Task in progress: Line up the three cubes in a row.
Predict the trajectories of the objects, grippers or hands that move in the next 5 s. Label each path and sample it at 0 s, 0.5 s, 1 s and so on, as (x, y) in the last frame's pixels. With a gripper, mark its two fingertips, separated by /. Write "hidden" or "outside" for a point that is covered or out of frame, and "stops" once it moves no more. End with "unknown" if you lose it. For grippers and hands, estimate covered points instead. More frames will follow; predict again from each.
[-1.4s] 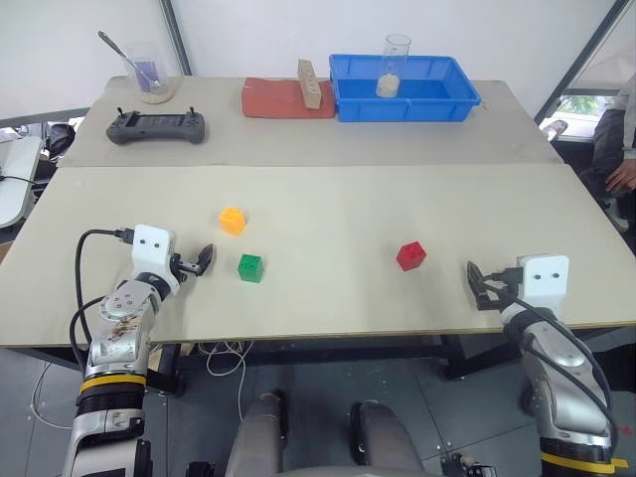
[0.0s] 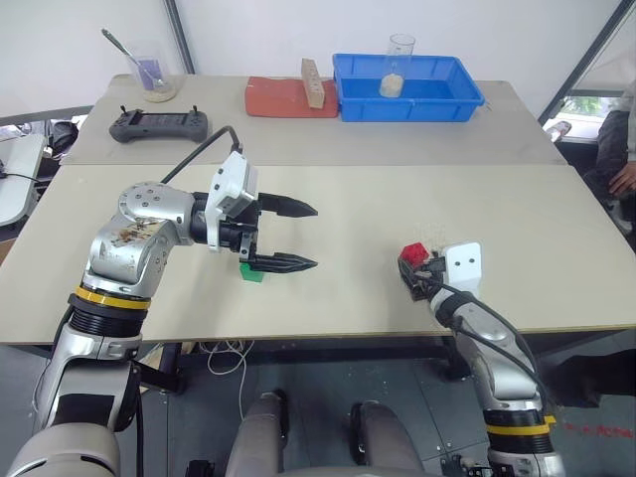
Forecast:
red cube: (414, 256) (383, 244) (348, 257) (335, 279) (337, 284) stops
green cube: (251, 268) (249, 269) (250, 269) (251, 268) (254, 268) (259, 266) (258, 263) (293, 282) (306, 286) stops
yellow cube: hidden (229, 222) (232, 220) (233, 220) (235, 220) (241, 219) stops
left gripper: (318, 213)/(318, 263) (302, 221)/(307, 269) (272, 252)/(288, 299) (253, 268)/(276, 312) (243, 262)/(273, 295) (233, 262)/(272, 274) (247, 263)/(269, 268) (289, 272)/(293, 292) (302, 275)/(306, 295) (297, 271)/(300, 305) (221, 215)/(252, 236)
right gripper: (428, 252)/(399, 257) (388, 235)/(372, 247) (347, 244)/(341, 264) (334, 260)/(336, 291) (344, 251)/(343, 290) (348, 238)/(337, 285) (356, 233)/(342, 277) (366, 237)/(354, 283) (372, 239)/(359, 285) (371, 237)/(357, 283) (347, 211)/(329, 256)

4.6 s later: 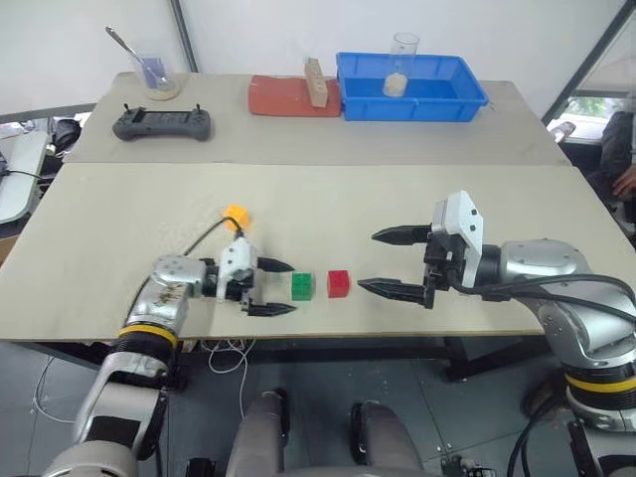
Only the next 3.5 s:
yellow cube: (237, 219) (241, 219) (249, 240) (258, 266) (268, 292) (273, 287) (271, 285) (268, 284)
left gripper: (295, 269)/(297, 308) (203, 202)/(240, 218) (222, 225)/(251, 242) (247, 251)/(263, 270) (269, 277)/(275, 298) (276, 272)/(279, 294) (275, 269)/(276, 299) (275, 266)/(273, 308)
right gripper: (371, 236)/(357, 282) (341, 205)/(322, 249) (345, 209)/(325, 252) (352, 210)/(332, 253) (357, 212)/(337, 254) (356, 220)/(339, 267) (356, 228)/(343, 279) (357, 227)/(344, 277)

